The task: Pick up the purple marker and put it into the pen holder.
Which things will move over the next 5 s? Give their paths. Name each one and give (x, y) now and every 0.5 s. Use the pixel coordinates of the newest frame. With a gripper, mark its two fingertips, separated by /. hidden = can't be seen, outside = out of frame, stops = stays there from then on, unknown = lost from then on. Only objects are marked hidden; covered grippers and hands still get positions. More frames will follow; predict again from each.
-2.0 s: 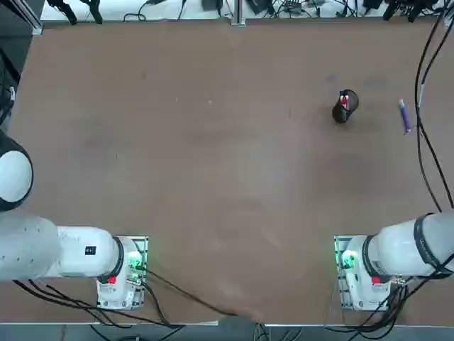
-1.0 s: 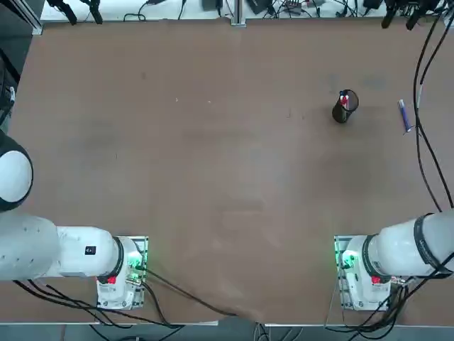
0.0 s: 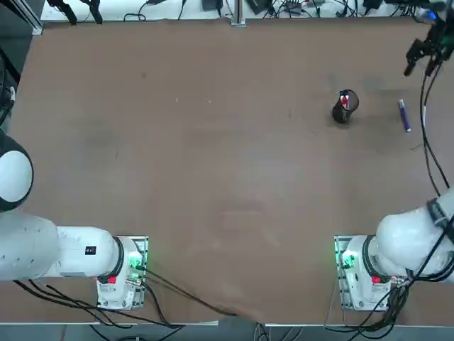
purple marker: (404, 116) (404, 116) (404, 116) (404, 116) (404, 116) (402, 116) (404, 96) (403, 81) (394, 77) (384, 73) (375, 75)
right gripper: (406, 75)/(428, 76) (402, 86)/(422, 87) (398, 96)/(416, 98) (395, 103)/(411, 104) (395, 106)/(406, 107) (397, 105)/(404, 106) (399, 86)/(406, 87) (399, 70)/(407, 71) (395, 65)/(402, 67) (390, 60)/(397, 62) (384, 63)/(390, 64)

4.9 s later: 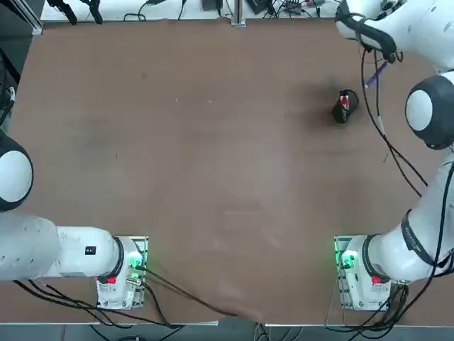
purple marker: (377, 75) (371, 78) (368, 81) (363, 86) (358, 92) (354, 96) (352, 99) stops
right gripper: (386, 61)/(392, 63) (378, 67)/(384, 70) (375, 70)/(381, 72) (370, 76)/(375, 78) (363, 81)/(370, 83) (360, 80)/(368, 84) (361, 72)/(371, 77) (362, 65)/(375, 71) (363, 55)/(384, 58) (369, 36)/(393, 41) (372, 24)/(396, 26)

